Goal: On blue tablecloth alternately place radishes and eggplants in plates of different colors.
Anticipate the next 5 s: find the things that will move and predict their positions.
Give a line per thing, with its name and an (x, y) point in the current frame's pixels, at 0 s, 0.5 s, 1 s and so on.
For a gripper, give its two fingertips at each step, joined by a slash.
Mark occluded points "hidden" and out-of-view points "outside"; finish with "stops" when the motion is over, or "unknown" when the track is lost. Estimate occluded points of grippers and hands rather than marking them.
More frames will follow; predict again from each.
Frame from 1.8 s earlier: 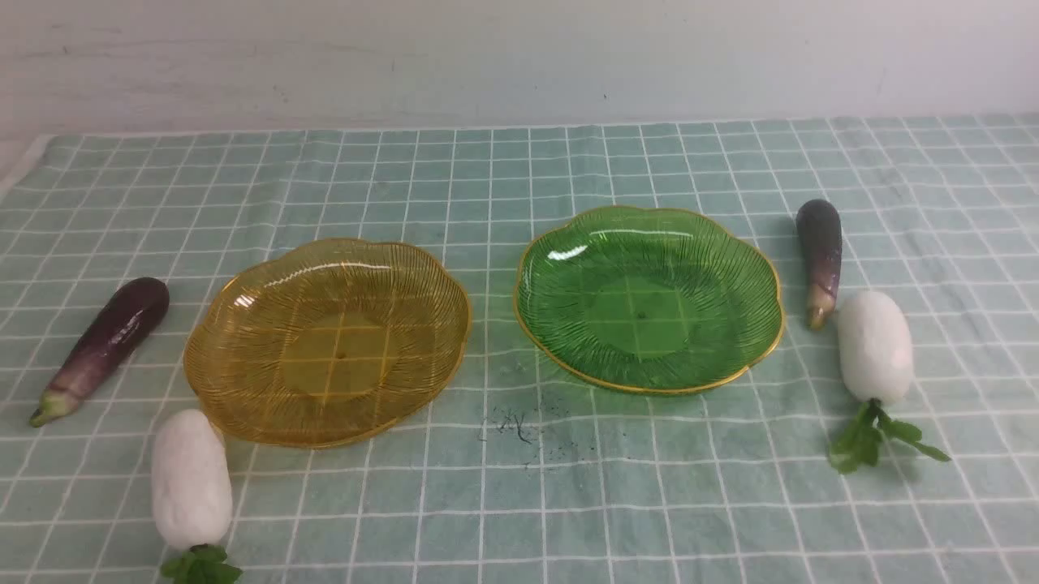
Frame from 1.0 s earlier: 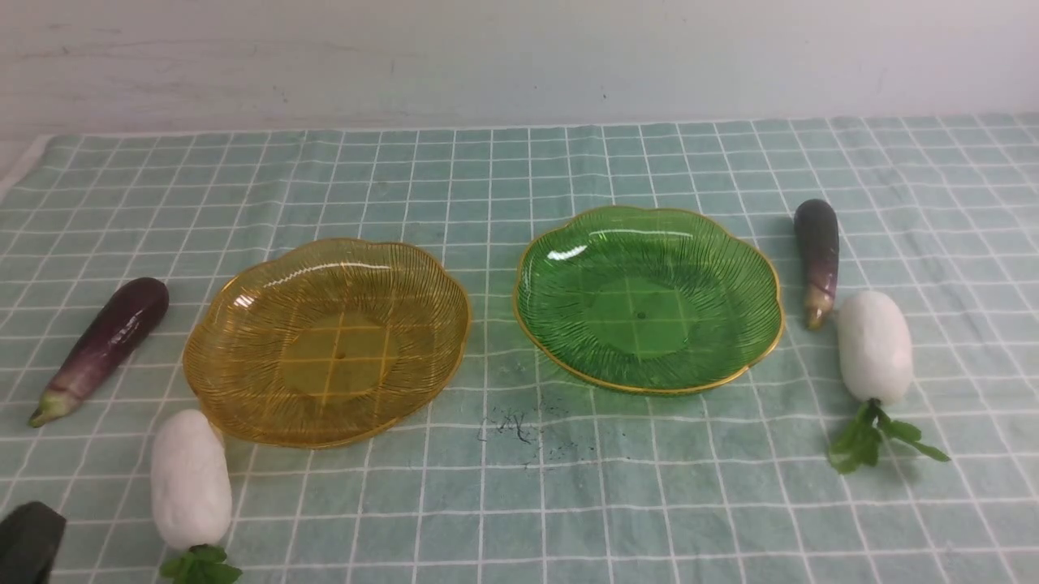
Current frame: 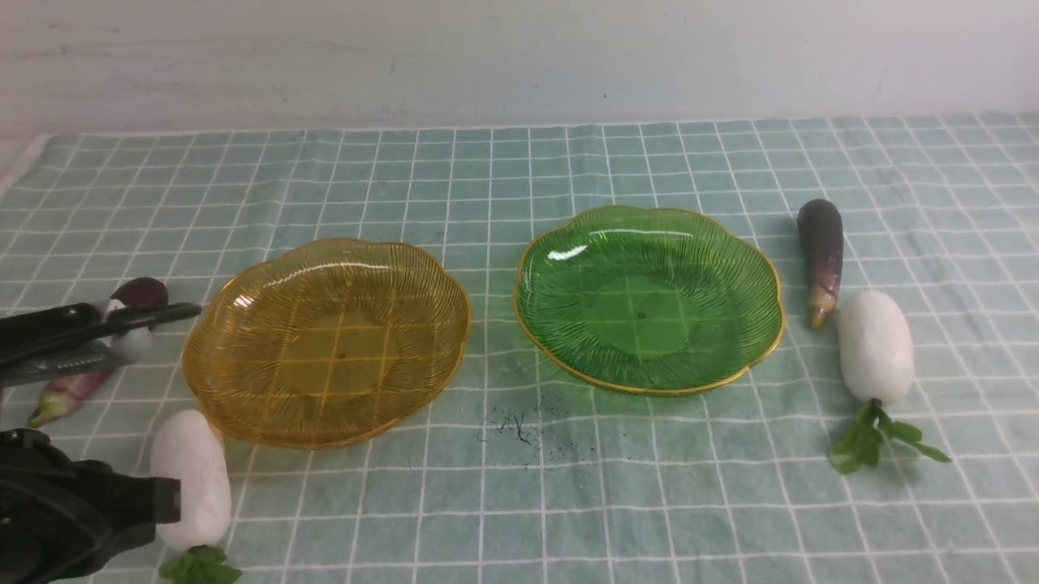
white radish with green leaves: (192, 490) (192, 490) (190, 492) (154, 471) (196, 432) (260, 389) (325, 347) (312, 347) stops
white radish with green leaves: (877, 367) (877, 367) (877, 367) (877, 367) (873, 349) (867, 327) (862, 305) (520, 242) (398, 310) (377, 335) (377, 336)
robot's left gripper: (146, 525)/(146, 525) (139, 492)/(150, 489) (138, 505)/(228, 482) (134, 529)/(199, 514) (165, 275)/(226, 267) (263, 334)/(312, 330) (241, 277)/(288, 268) (41, 238)/(41, 238) (4, 305)/(51, 296) (18, 346)/(87, 334) (68, 388)/(104, 381)
robot's right gripper: outside outside (1011, 396)/(1011, 396) (1015, 342)/(1015, 342) (943, 307)/(960, 310) (831, 340)/(904, 355) (830, 295)/(884, 307) (468, 233)/(517, 240) (368, 268)/(421, 280) (439, 177)/(496, 186) outside

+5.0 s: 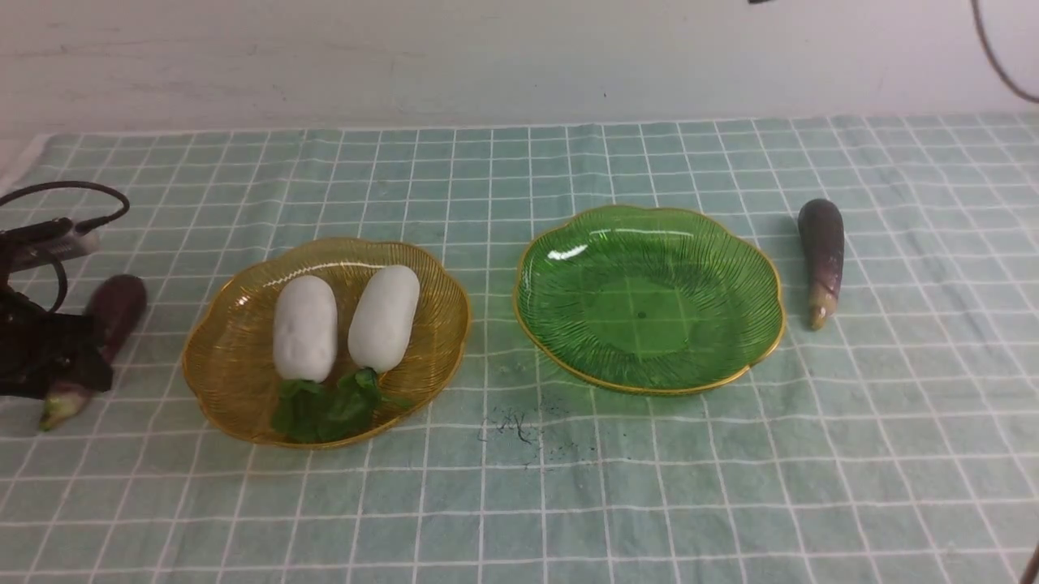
purple eggplant with green stem: (97, 347) (211, 154) (437, 231) (633, 294) (668, 299) (641, 305) (633, 308) (637, 299) stops
dark eggplant with tan stem: (820, 258) (820, 258) (820, 258) (824, 259) (796, 193) (678, 158) (606, 260) (625, 264) stops
robot's left gripper: (68, 388)/(104, 381) (185, 210)/(212, 204) (586, 274)/(613, 280) (569, 312)/(624, 324) (486, 196)/(488, 197) (358, 148)/(358, 148) (211, 253)/(211, 253) (176, 262)/(176, 262) (163, 266)/(163, 266) (197, 256)/(197, 256) (227, 279)/(227, 279)
robot's right gripper: outside outside (884, 168)/(918, 173) (808, 263)/(868, 277) (847, 183)/(876, 191) (639, 206)/(668, 209) (611, 277)/(662, 276) (662, 228)/(719, 215) (784, 116)/(824, 106) outside outside

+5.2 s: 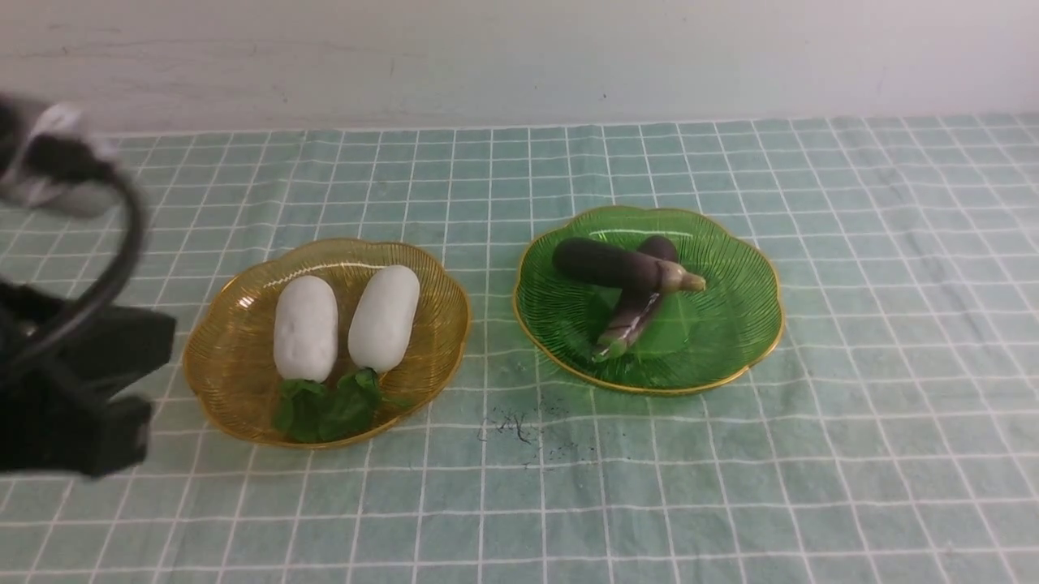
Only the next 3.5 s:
dark eggplant with tan stem: (625, 264) (625, 264) (625, 264) (625, 264) (625, 264) (625, 264) (622, 267) (589, 308)
robot's left gripper: (166, 334)/(166, 334) outside outside outside outside stops

